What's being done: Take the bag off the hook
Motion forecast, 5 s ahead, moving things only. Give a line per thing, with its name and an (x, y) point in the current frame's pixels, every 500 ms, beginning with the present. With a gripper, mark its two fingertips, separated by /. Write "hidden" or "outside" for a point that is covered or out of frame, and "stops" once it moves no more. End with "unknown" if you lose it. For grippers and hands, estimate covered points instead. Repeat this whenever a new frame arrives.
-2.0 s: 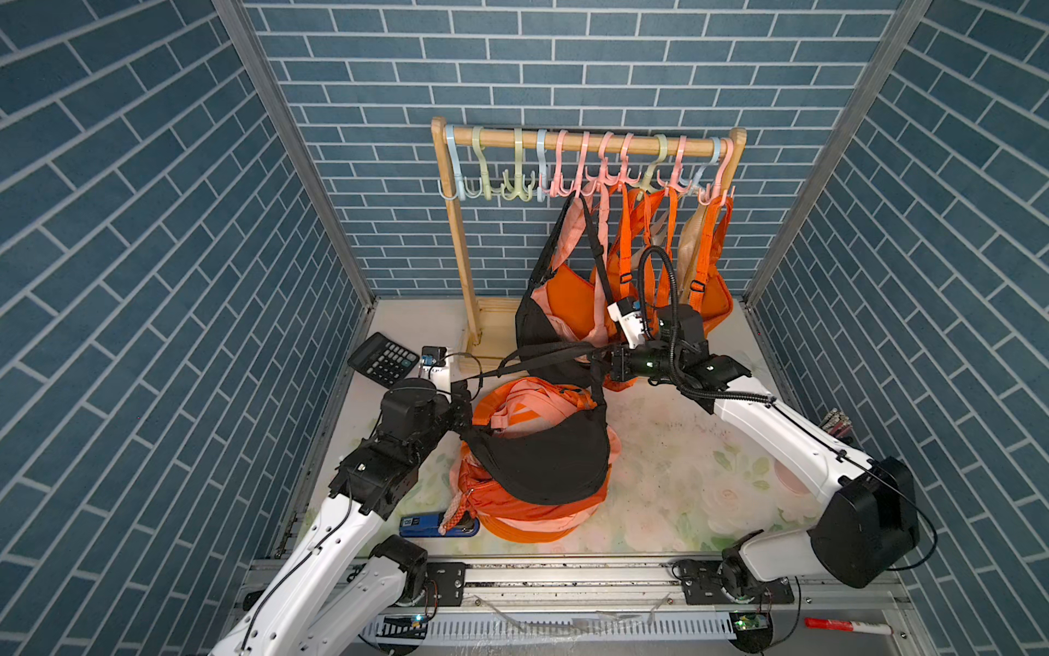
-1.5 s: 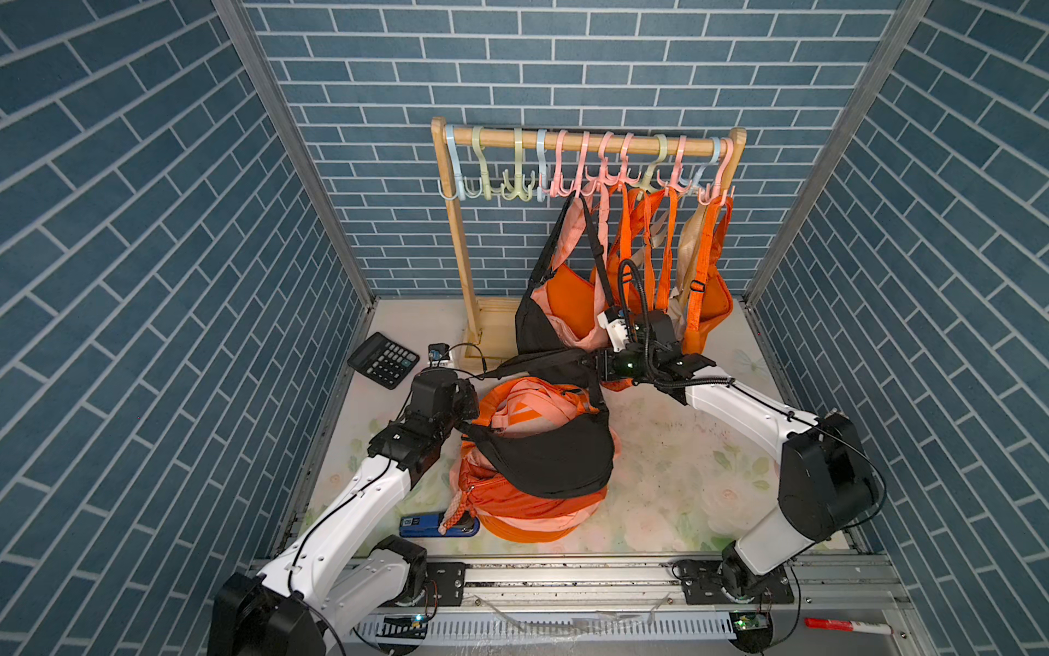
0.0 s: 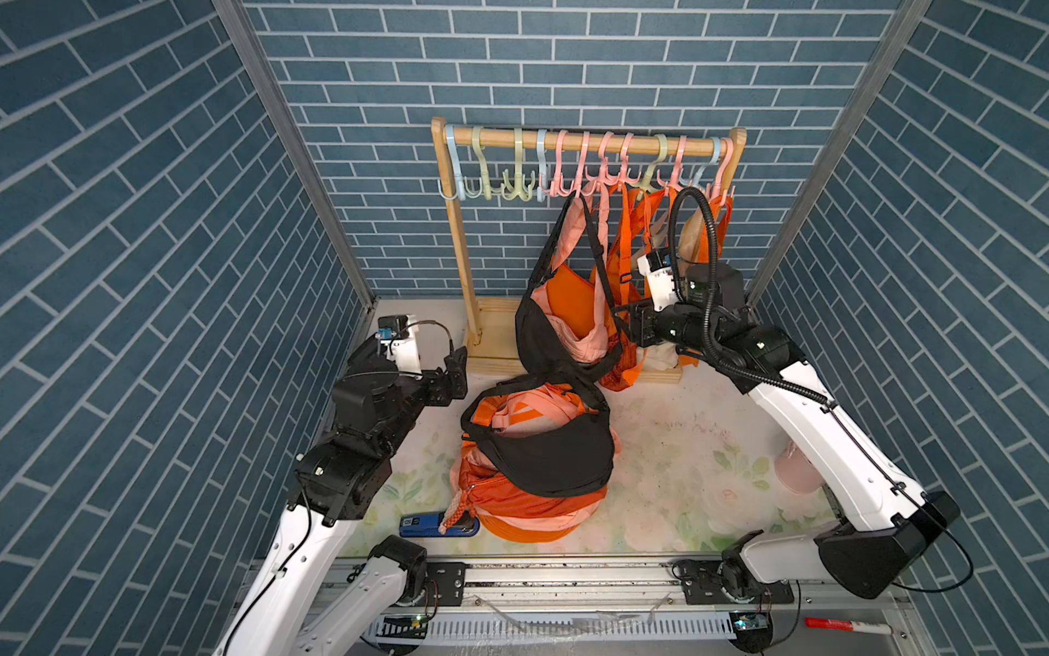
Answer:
black crescent bag: (561, 325) (561, 325) (561, 325) (561, 325) (561, 325) (561, 325) (560, 324) (563, 323) (566, 322) (568, 314) (570, 298)
left gripper: (465, 348)/(464, 369) (473, 374)/(470, 395) (481, 399)/(477, 417) (492, 360)/(488, 379) (506, 328)/(502, 347) (521, 307)/(517, 324) (531, 291)/(529, 306) (544, 277)/(543, 288) (549, 269)/(547, 277) (545, 256)/(543, 265) (537, 233)/(535, 241)
right gripper: (613, 308)/(618, 326) (599, 288)/(605, 305) (601, 282)/(605, 298) (597, 292)/(599, 302) (593, 302)/(595, 310) (599, 306)/(600, 314) (607, 305)/(609, 313) (614, 306)/(615, 314) (617, 306)/(619, 314) (620, 286)/(622, 295) (624, 253)/(626, 261)

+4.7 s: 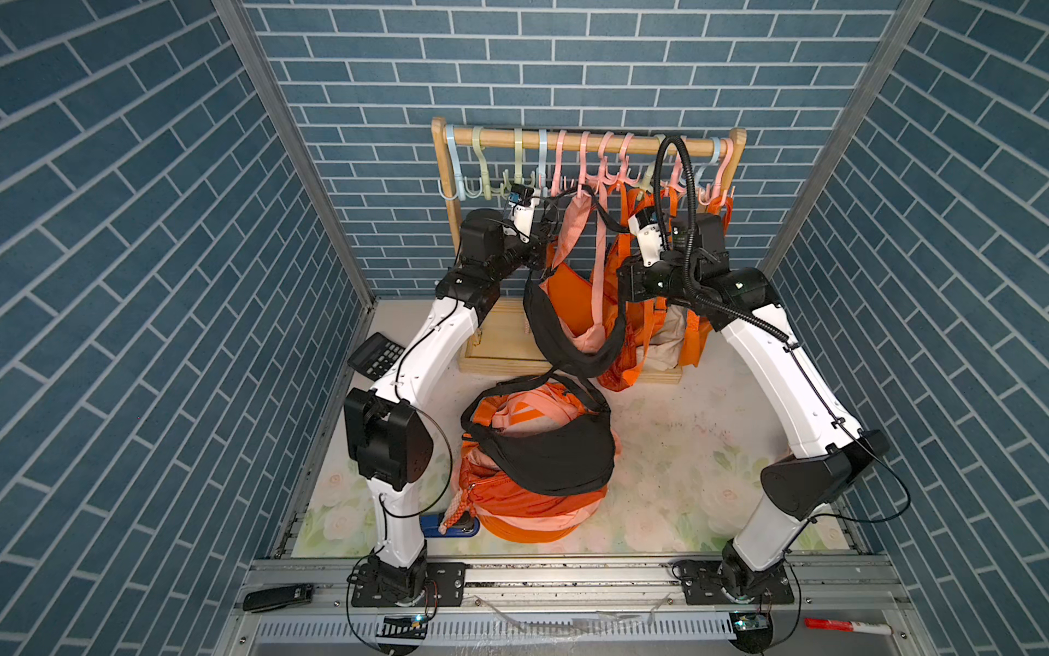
black crescent bag: (569, 308) (570, 292) (567, 277) (563, 302) (559, 331) (554, 377) (550, 401) (545, 425) (543, 439) stops
left gripper: (543, 249)/(541, 257) (533, 221)/(531, 230) (526, 208)/(524, 216) (488, 232)/(486, 240) (452, 263)/(450, 271) (425, 323)/(423, 331) (440, 357)/(437, 365) (455, 391)/(452, 398) (466, 411)/(462, 418) (470, 410)/(466, 417) (475, 409)/(470, 415)
right gripper: (621, 274)/(623, 282) (626, 239)/(628, 248) (639, 230)/(641, 238) (666, 247)/(667, 255) (691, 268)/(692, 277) (710, 307)/(711, 315) (685, 324)/(686, 333) (659, 342)/(661, 350) (636, 355)/(638, 363) (617, 360)/(619, 368) (598, 365)/(599, 373)

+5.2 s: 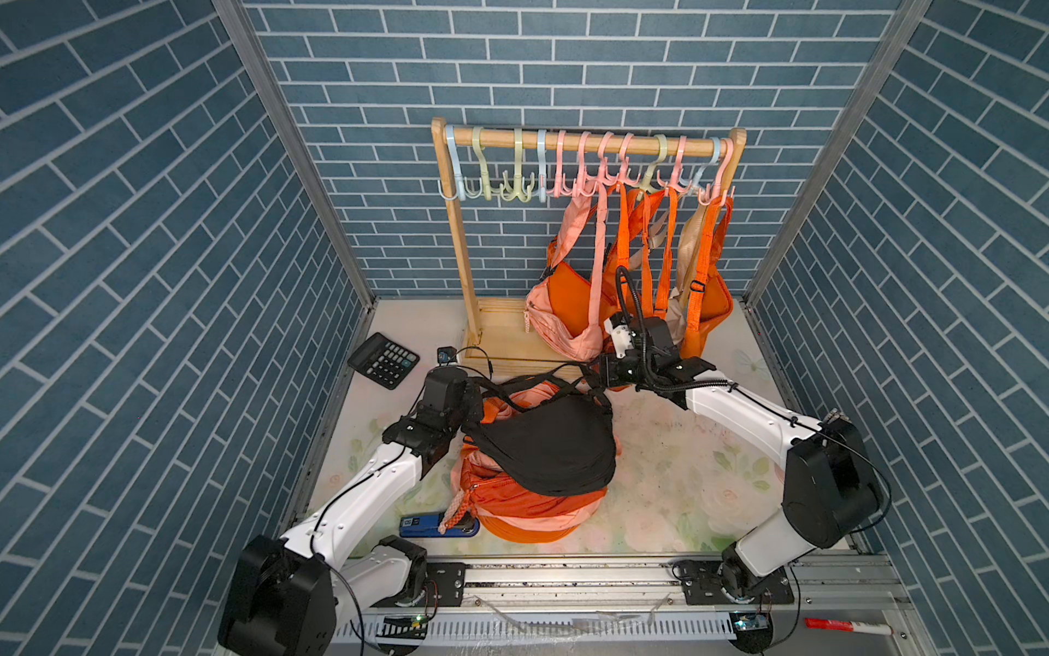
pink waist bag: (570, 302) (570, 302) (570, 302) (570, 302) (570, 302) (570, 302) (570, 302) (570, 302) (575, 305) (584, 312) (593, 315)
left gripper: (477, 408)/(472, 415) (475, 387)/(473, 400) (473, 366)/(474, 386) (475, 349)/(477, 373) (489, 350)/(487, 371) (498, 359)/(495, 380) (496, 366)/(492, 389) (492, 373)/(486, 397) (505, 348)/(499, 372) (531, 303)/(524, 325) (566, 284)/(557, 304)
right gripper: (590, 367)/(592, 376) (592, 359)/(595, 371) (594, 351)/(598, 366) (596, 344)/(601, 362) (600, 337)/(605, 355) (593, 301)/(599, 317) (592, 283)/(598, 299) (593, 271)/(597, 286) (603, 268)/(606, 280) (620, 271)/(621, 279) (625, 269)/(626, 277)

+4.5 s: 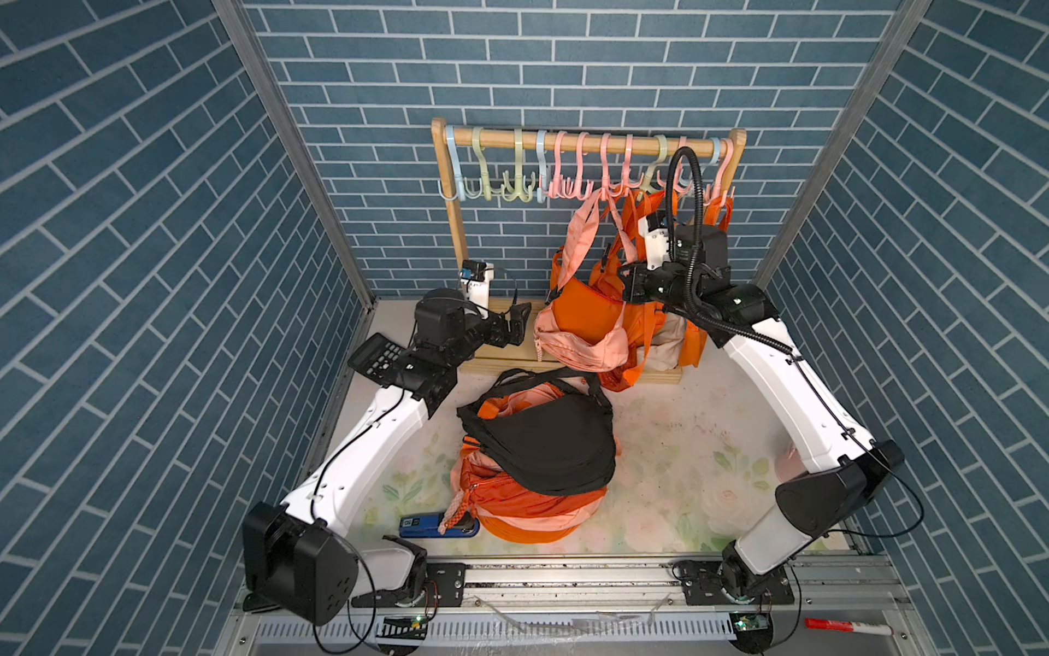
pink waist bag: (584, 312) (593, 315) (598, 317) (597, 316) (597, 311) (598, 302) (600, 292) (597, 317) (576, 381) (564, 438) (562, 458)
left gripper: (531, 303)/(524, 325) (566, 284)/(557, 304) (594, 268)/(585, 286) (587, 266)/(581, 278) (575, 264)/(571, 272) (565, 259)/(562, 267) (556, 254)/(553, 262) (542, 283)/(539, 291) (497, 355)/(494, 363) (465, 407)/(462, 415) (469, 425)/(465, 433)
right gripper: (620, 271)/(621, 279) (625, 269)/(626, 277) (628, 267)/(629, 276) (628, 267)/(629, 276) (632, 264)/(633, 272) (642, 257)/(644, 264) (652, 249)/(654, 256) (659, 263)/(661, 270) (659, 316)/(660, 324) (672, 369)/(672, 377) (646, 374)/(646, 380)

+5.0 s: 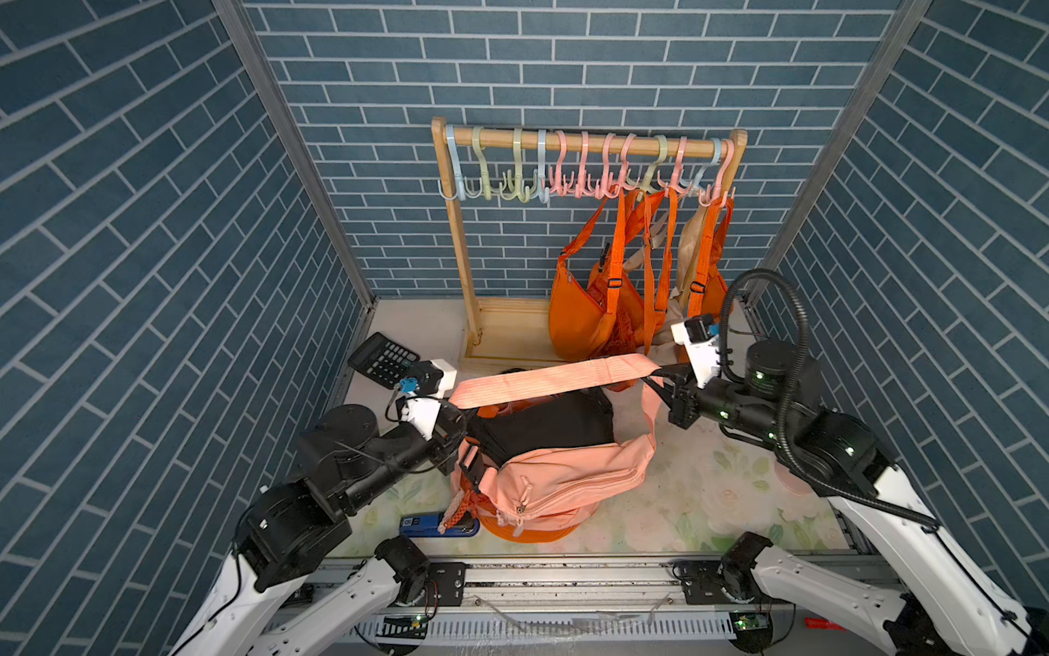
pink waist bag: (562, 458) (563, 445) (564, 433) (561, 422) (556, 413) (552, 404) stops
left gripper: (469, 425)/(465, 433) (476, 406)/(472, 414) (484, 388)/(479, 395) (485, 376)/(481, 385) (481, 367)/(479, 381) (478, 359)/(477, 378) (480, 347)/(482, 368) (484, 335)/(487, 358) (489, 339)/(487, 362) (489, 349)/(485, 372) (487, 351)/(485, 374)
right gripper: (646, 374)/(646, 380) (629, 365)/(629, 372) (612, 356)/(613, 364) (598, 352)/(600, 362) (586, 351)/(590, 363) (574, 350)/(579, 364) (574, 344)/(580, 360) (578, 338)/(586, 355) (593, 331)/(601, 349) (613, 318)/(620, 336) (626, 291)/(632, 309)

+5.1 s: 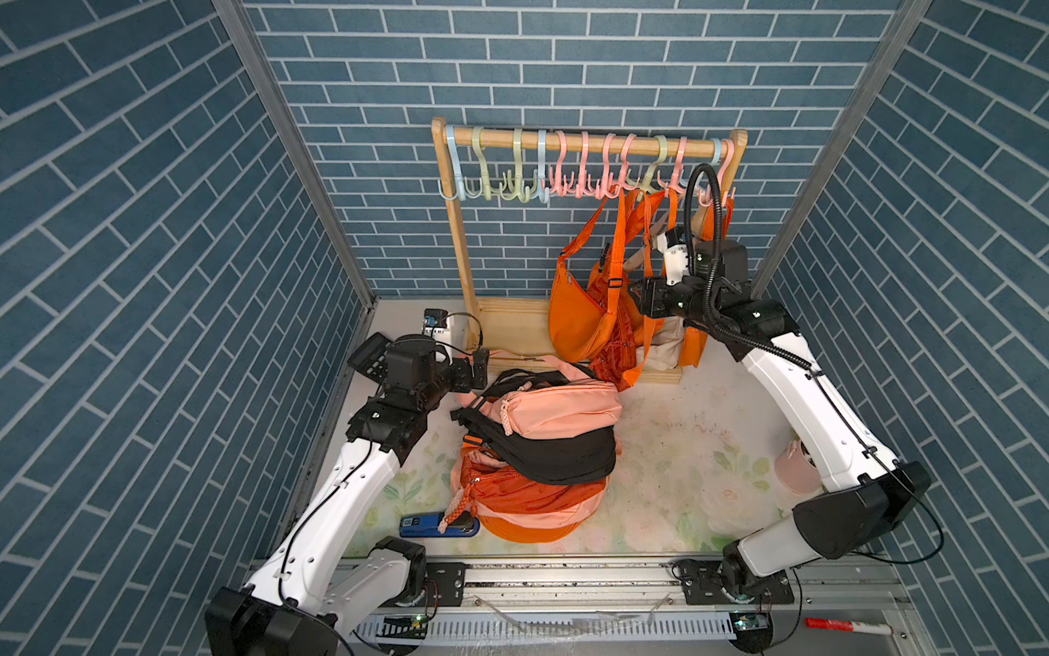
orange crescent bag: (584, 303) (584, 303) (585, 304) (588, 306) (591, 307) (594, 310) (604, 315) (608, 314) (611, 313) (611, 308) (611, 302)
pink plastic hook: (623, 166) (623, 166) (625, 166) (627, 167) (630, 167) (632, 167) (636, 167) stops
left gripper: (487, 351)/(485, 374) (501, 357)/(496, 381) (518, 343)/(511, 367) (537, 315)/(529, 338) (561, 286)/(552, 307) (591, 256)/(580, 277) (601, 243)/(592, 263) (600, 236)/(594, 250) (597, 230)/(594, 238) stops
right gripper: (628, 285)/(634, 303) (610, 260)/(616, 278) (605, 250)/(610, 265) (609, 250)/(612, 262) (612, 250)/(616, 259) (618, 250)/(622, 258) (621, 252)/(624, 260) (628, 256)/(632, 263) (636, 258)/(639, 265) (642, 250)/(646, 256) (649, 226)/(652, 233)

